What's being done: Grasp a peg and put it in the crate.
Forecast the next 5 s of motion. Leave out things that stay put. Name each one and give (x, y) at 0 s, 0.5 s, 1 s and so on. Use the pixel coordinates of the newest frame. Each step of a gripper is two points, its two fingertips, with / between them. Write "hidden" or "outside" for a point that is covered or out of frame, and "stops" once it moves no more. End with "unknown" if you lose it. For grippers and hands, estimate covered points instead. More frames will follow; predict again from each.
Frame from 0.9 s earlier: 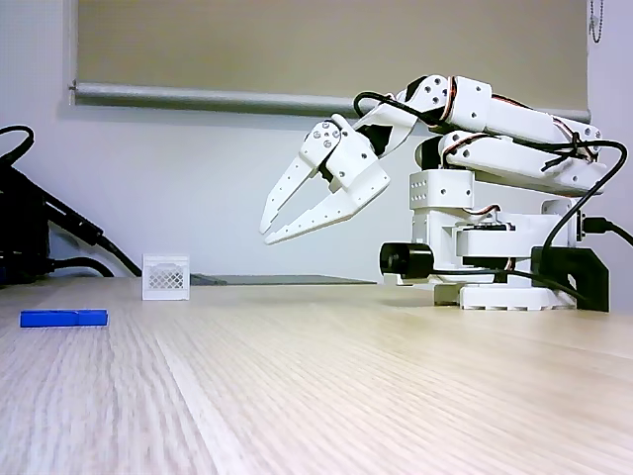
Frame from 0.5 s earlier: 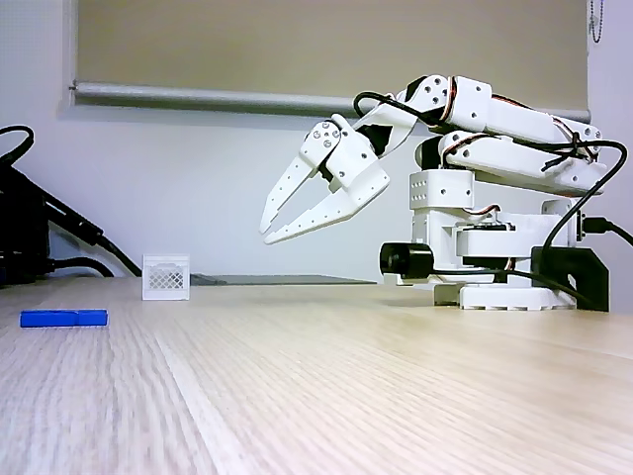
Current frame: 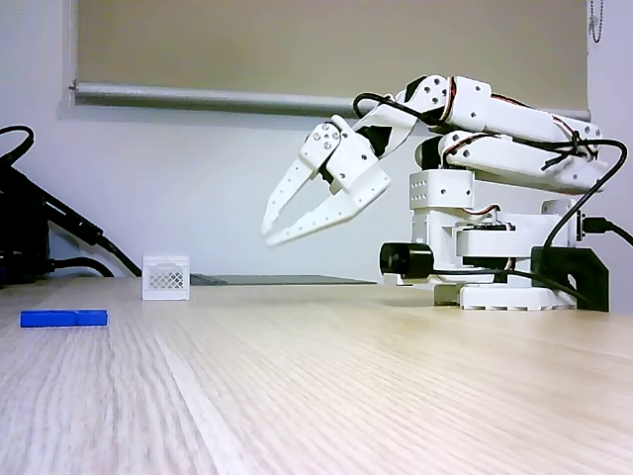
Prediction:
blue clothes peg: (63, 318) (63, 318) (63, 318) (63, 318) (61, 317) (58, 316) (46, 269) (97, 203) (152, 192) (163, 222) (164, 251)
gripper: (265, 239)/(264, 239) (266, 266)/(265, 266) (165, 268)/(165, 268) (59, 267)/(61, 264) (72, 310)/(76, 306) (79, 315)/(80, 314) (53, 308)/(53, 306) (101, 196)/(100, 193) (163, 197)/(160, 195) (164, 242)/(161, 240) (167, 241)/(163, 238)

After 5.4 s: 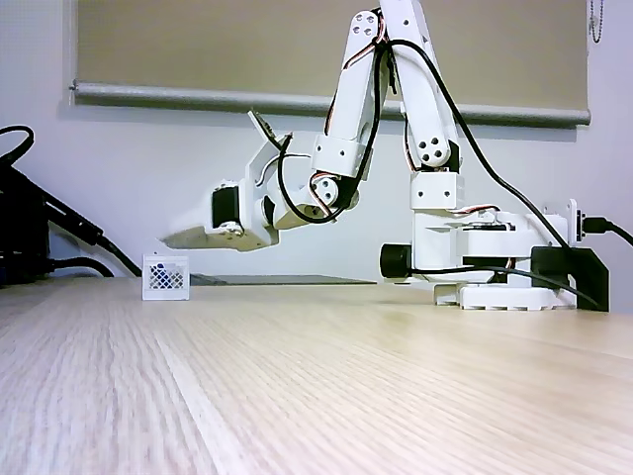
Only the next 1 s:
gripper: (168, 242)/(163, 239) (143, 233)/(143, 233) (201, 184)/(201, 183)

